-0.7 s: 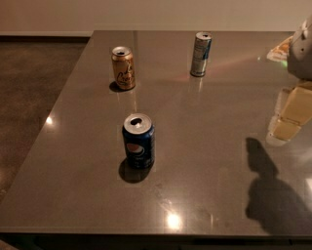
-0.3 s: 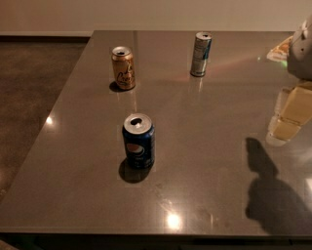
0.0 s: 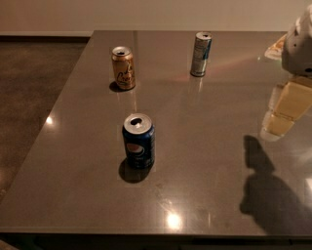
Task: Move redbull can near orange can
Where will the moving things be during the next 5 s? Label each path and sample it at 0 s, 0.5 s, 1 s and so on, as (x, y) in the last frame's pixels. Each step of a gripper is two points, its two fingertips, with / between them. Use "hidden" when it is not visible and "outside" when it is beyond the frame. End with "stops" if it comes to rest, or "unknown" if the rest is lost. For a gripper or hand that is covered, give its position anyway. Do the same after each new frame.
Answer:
robot gripper: (268, 136)/(267, 54) (248, 115)/(264, 44) (237, 97)/(262, 37) (230, 81)/(260, 33) (221, 69)/(252, 30) (212, 63)/(241, 29) (205, 62)/(232, 30) (198, 59)/(225, 29) (191, 55)/(218, 28) (186, 54)/(213, 28) (184, 53)/(206, 34)

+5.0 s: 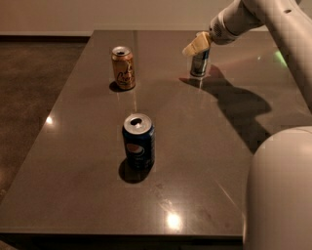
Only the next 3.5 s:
Red Bull can: (201, 54) (199, 55) (194, 56) (175, 56) (158, 59) (151, 65) (146, 69) (146, 69)
robot gripper: (184, 53)/(206, 34) (188, 52)/(200, 41) (186, 52)/(194, 43) (167, 54)/(175, 45) (150, 57)/(157, 48) (143, 64)/(149, 54) (138, 68)/(144, 59) (138, 69)/(145, 57)

